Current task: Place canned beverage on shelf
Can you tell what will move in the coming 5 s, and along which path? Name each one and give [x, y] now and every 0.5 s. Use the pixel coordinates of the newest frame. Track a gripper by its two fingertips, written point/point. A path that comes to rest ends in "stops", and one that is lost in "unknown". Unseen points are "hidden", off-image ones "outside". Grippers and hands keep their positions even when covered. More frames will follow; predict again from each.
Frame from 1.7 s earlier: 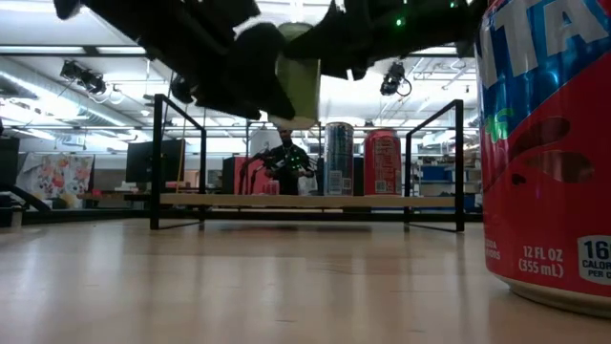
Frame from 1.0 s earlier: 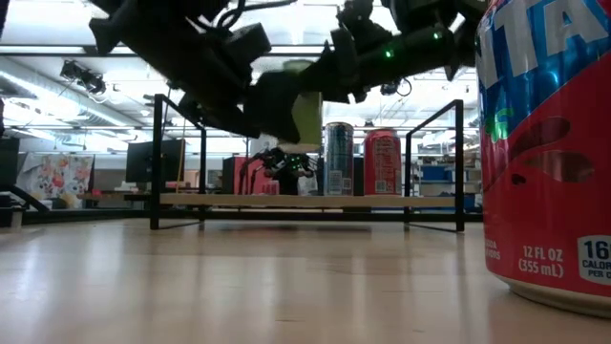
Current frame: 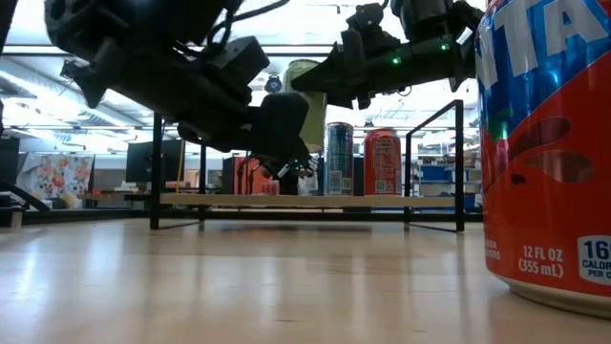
lime green can: [304, 106] [314, 127] [299, 141] [288, 145] [269, 139] [249, 136] [259, 152] stops
robot's left gripper: [266, 146]/[309, 153] [264, 112]/[301, 119] [257, 100]/[292, 96] [251, 105]/[282, 104] [242, 112]/[270, 114] [232, 118]/[259, 121] [227, 119]/[253, 123] [225, 121]/[251, 125] [226, 125]/[256, 126] [236, 147]/[271, 149] [233, 139]/[272, 139]
robot's right gripper: [292, 82]/[303, 94] [305, 110]/[315, 122] [278, 120]/[291, 130] [278, 129]/[293, 136] [256, 98]/[273, 108] [236, 111]/[254, 119] [243, 130]/[260, 139] [246, 131]/[265, 138] [262, 72]/[280, 84] [321, 107]/[324, 117] [359, 121]/[360, 129]

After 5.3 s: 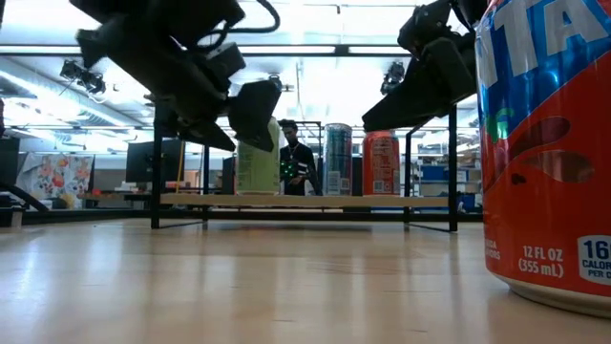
lime green can: [258, 155] [261, 155] [263, 155] [263, 155] [263, 155] [263, 155] [263, 155] [263, 155] [263, 155] [268, 156] [276, 157]
robot's left gripper: [237, 149]/[274, 148] [248, 129]/[286, 122] [274, 80]/[288, 98] [277, 90]/[275, 88] [268, 112]/[266, 103] [267, 128]/[264, 121] [270, 138]/[266, 130] [271, 163]/[264, 158] [272, 164]/[265, 160] [276, 165]/[269, 162] [284, 164]/[278, 165]
robot's right gripper: [362, 121]/[363, 129] [364, 100]/[363, 113] [378, 90]/[377, 102] [385, 93]/[379, 103] [387, 99]/[380, 106] [386, 99]/[380, 107] [386, 97]/[379, 106] [386, 98]/[379, 106] [386, 98]/[380, 106] [390, 94]/[379, 105] [391, 95]/[379, 106]

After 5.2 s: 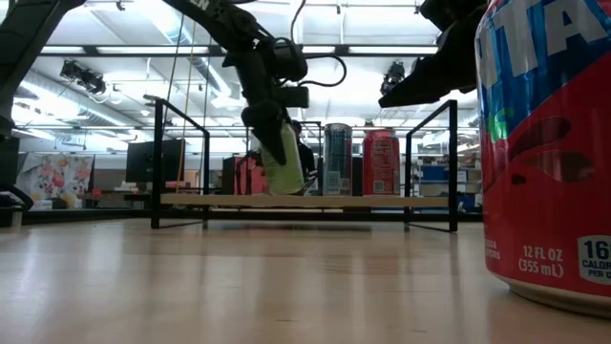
lime green can: [281, 158] [288, 151] [288, 157] [287, 158] [288, 160] stops
robot's left gripper: [290, 162]/[285, 163] [296, 156]/[291, 154] [295, 162]/[289, 159] [294, 164]/[289, 161] [295, 166]/[290, 165] [299, 165]/[295, 164] [300, 163]/[296, 165] [299, 162]/[293, 165] [298, 157]/[292, 159] [305, 144]/[301, 143] [311, 118]/[310, 115]

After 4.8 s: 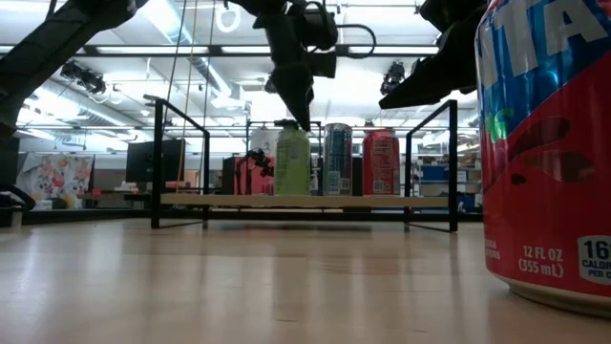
red and blue Fanta can: [565, 146] [565, 146] [565, 146] [565, 146] [565, 146] [565, 146] [565, 146] [563, 146] [540, 149] [509, 155] [492, 160]
robot's left gripper: [308, 131]/[306, 129] [317, 89]/[318, 80] [328, 38]/[313, 3] outside outside outside outside [557, 19]/outside [490, 103]/[570, 53] [410, 152]/[442, 155] [423, 127]/[476, 96]
robot's right gripper: [392, 95]/[379, 107] [393, 97]/[380, 108] [426, 59]/[412, 84] [453, 7]/[437, 48] [434, 54]/[424, 87] [445, 31]/[429, 71] [451, 28]/[437, 59] [452, 31]/[437, 61] [452, 31]/[438, 61] [455, 29]/[439, 60] [457, 27]/[440, 59]

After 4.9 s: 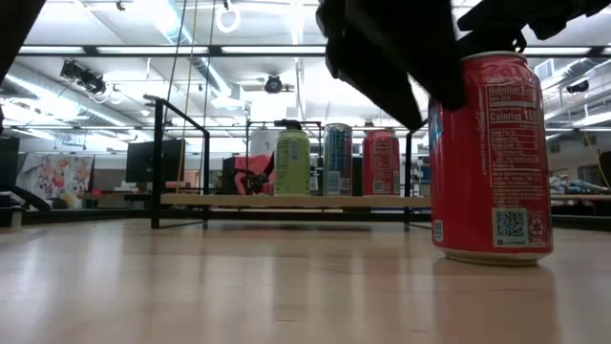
red and blue Fanta can: [490, 160] [499, 161] [506, 160] [449, 157] [372, 118] [357, 106] [375, 127] [383, 143] [384, 151] [385, 154] [385, 156]
robot's left gripper: [416, 128]/[454, 111] [449, 124]/[531, 78] [485, 133]/[581, 93] [477, 141]/[528, 127] [368, 97]/[375, 90] [378, 90]/[382, 79] [391, 107]/[395, 95] [393, 140]/[397, 134] [396, 145]/[401, 140] [395, 146]/[401, 142] [393, 149]/[401, 145]
robot's right gripper: [457, 28]/[440, 59] [456, 26]/[440, 58] [456, 26]/[440, 58] [457, 28]/[440, 59] [463, 36]/[444, 67] [480, 31]/[455, 67] [484, 31]/[459, 65] [483, 28]/[458, 63] stops

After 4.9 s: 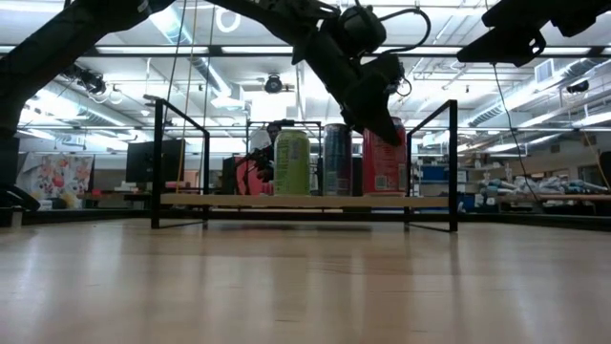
dark green Sprite can: hidden hidden hidden hidden hidden hidden hidden [608, 148] [532, 160] [493, 165] [493, 165]
robot's left gripper: [392, 149]/[401, 145] [394, 139]/[402, 134] [396, 96]/[404, 86] [358, 100]/[363, 88] [380, 65]/[379, 47] [385, 39]/[382, 3] [364, 32]/outside [358, 18]/outside [356, 16]/outside [356, 16]/outside [378, 18]/outside
robot's right gripper: [482, 24]/[457, 60] [482, 23]/[457, 60] [482, 22]/[457, 59] [483, 27]/[458, 62] [518, 10]/[470, 53] outside outside outside/[546, 56] [490, 91]/[441, 116] [423, 93]/[405, 114] [444, 28]/[425, 59]

